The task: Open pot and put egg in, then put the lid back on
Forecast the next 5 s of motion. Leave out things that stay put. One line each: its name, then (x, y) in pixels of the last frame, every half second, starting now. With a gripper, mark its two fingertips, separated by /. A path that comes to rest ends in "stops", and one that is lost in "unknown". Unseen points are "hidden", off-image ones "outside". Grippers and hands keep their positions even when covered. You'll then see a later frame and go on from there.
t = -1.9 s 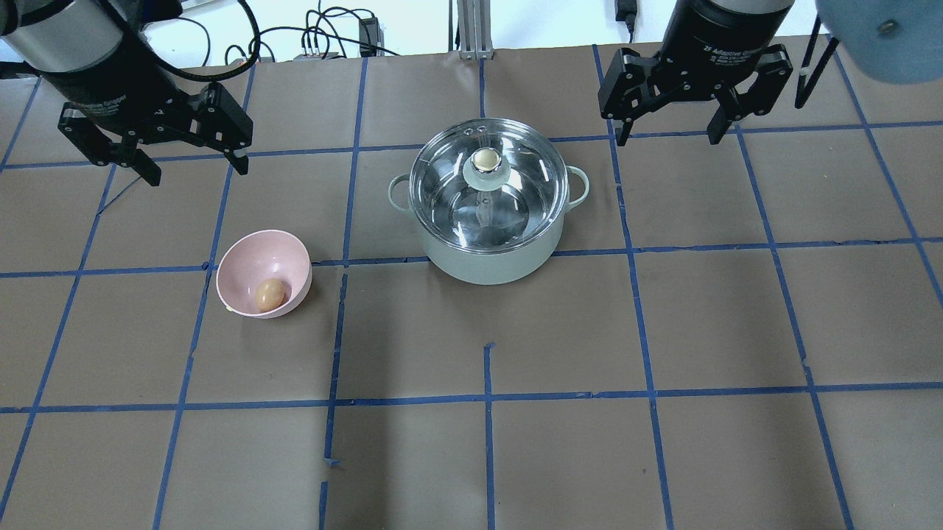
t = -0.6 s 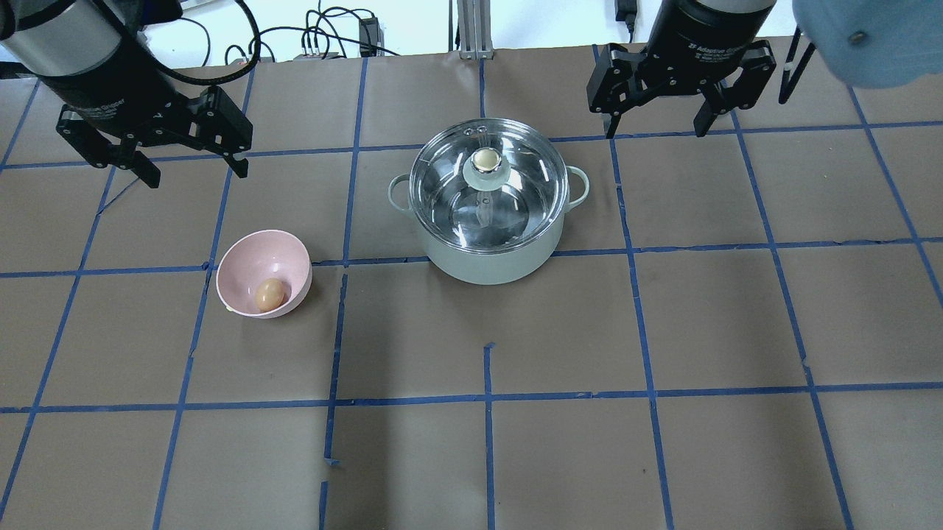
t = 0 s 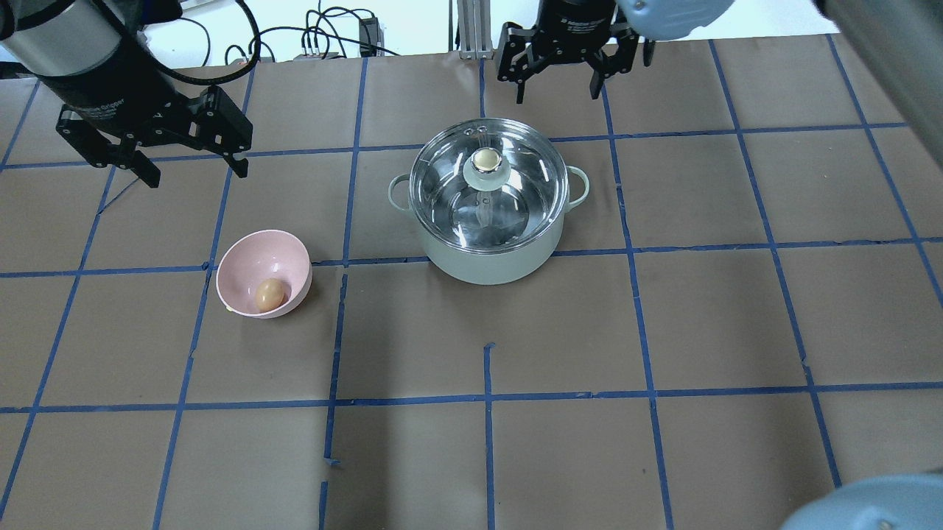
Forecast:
glass pot lid: (488, 184) (488, 184) (488, 184) (488, 184) (488, 184) (488, 182) (505, 161) (586, 164) (667, 168) stops
robot's left gripper: (162, 181)/(242, 171) (168, 187)/(244, 183) (204, 210)/(268, 211) (204, 244)/(262, 246) (203, 263)/(260, 264) (220, 271)/(274, 272) (235, 276)/(286, 277) (238, 278)/(289, 279) (243, 281)/(293, 281) stops
robot's right gripper: (527, 100)/(596, 96) (475, 134)/(538, 135) (461, 158)/(521, 158) (463, 161)/(520, 161) (473, 166)/(512, 165) (476, 166)/(508, 165) (479, 127)/(515, 127) (587, 113)/(631, 116) (659, 136)/(704, 138) stops

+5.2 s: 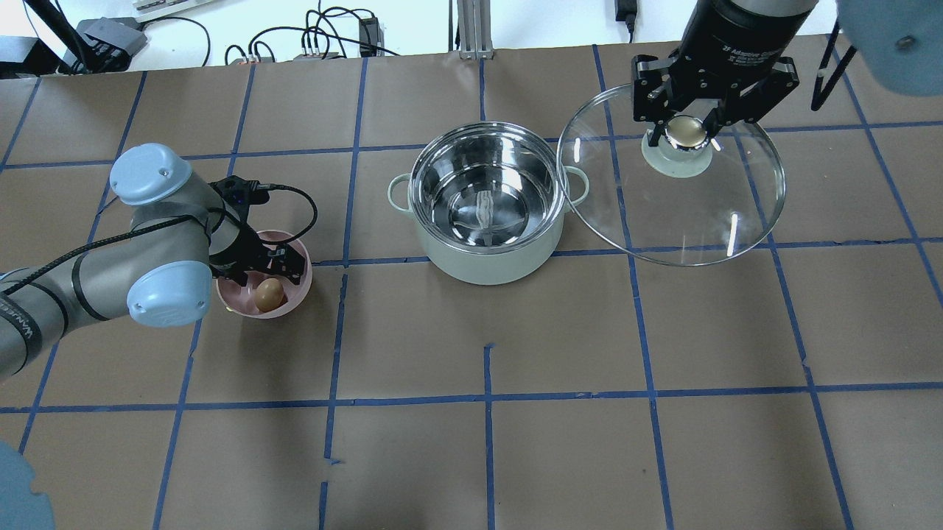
brown egg: (270, 294) (270, 294) (270, 294) (270, 294) (270, 294) (276, 296) (277, 299) (272, 294) (262, 271) (280, 226) (331, 195)
robot's left gripper: (249, 282)/(298, 280) (255, 289)/(304, 285) (255, 291)/(304, 285) (257, 292)/(306, 286) (257, 292)/(303, 286) (267, 294)/(296, 291) (270, 297)/(295, 293) (267, 294)/(292, 290) (254, 276)/(281, 272) (271, 227)/(299, 222) (334, 188)/(365, 184)

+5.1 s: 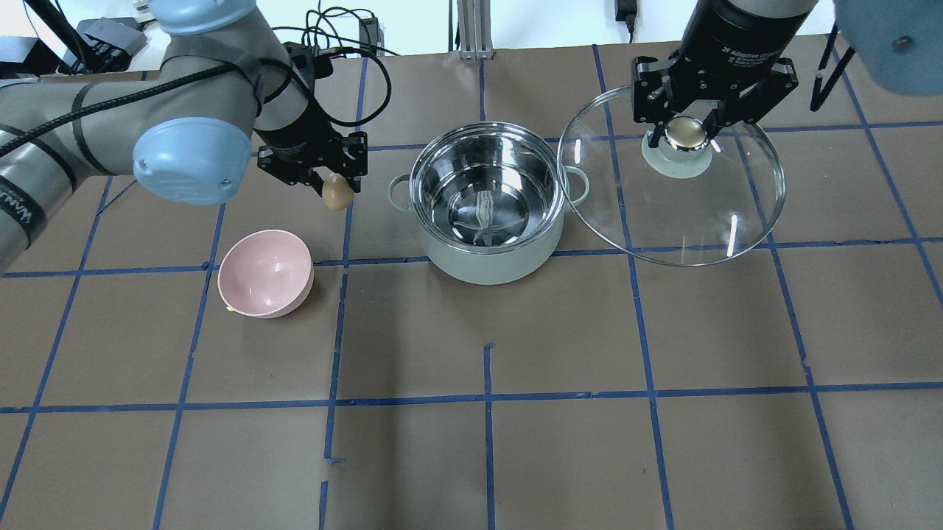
glass pot lid: (670, 174) (673, 174) (674, 175) (675, 176) (675, 177) (675, 177) (670, 162) (648, 148) (584, 156) (509, 169) (489, 176)
brown egg: (337, 191) (397, 175) (439, 174) (454, 182) (457, 190) (457, 200) (449, 198) stops
robot's left gripper: (341, 186)/(372, 182) (399, 169)/(428, 165) (429, 171)/(457, 164) (437, 181)/(464, 175) (437, 189)/(463, 184) (437, 187)/(465, 182) (425, 168)/(472, 161) (363, 148)/(420, 138) (246, 159)/(316, 149) (185, 183)/(264, 169) (185, 184)/(264, 173)
robot's right gripper: (656, 142)/(701, 143) (658, 142)/(703, 143) (659, 143)/(704, 144) (658, 144)/(704, 145) (658, 145)/(704, 146) (658, 146)/(703, 147) (656, 137)/(701, 138) (639, 116)/(682, 117) (543, 123)/(580, 125) (485, 146)/(518, 149) (476, 153)/(508, 155)

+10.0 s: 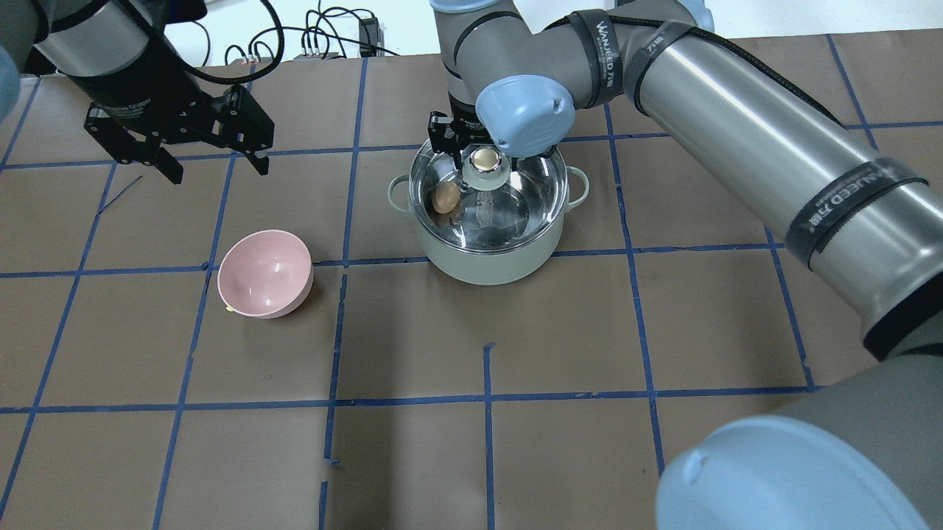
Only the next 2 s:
robot's right gripper: (469, 166)/(515, 168) (465, 155)/(521, 158) (508, 133)/(574, 134) (600, 146)/(677, 144) (614, 145)/(696, 143)

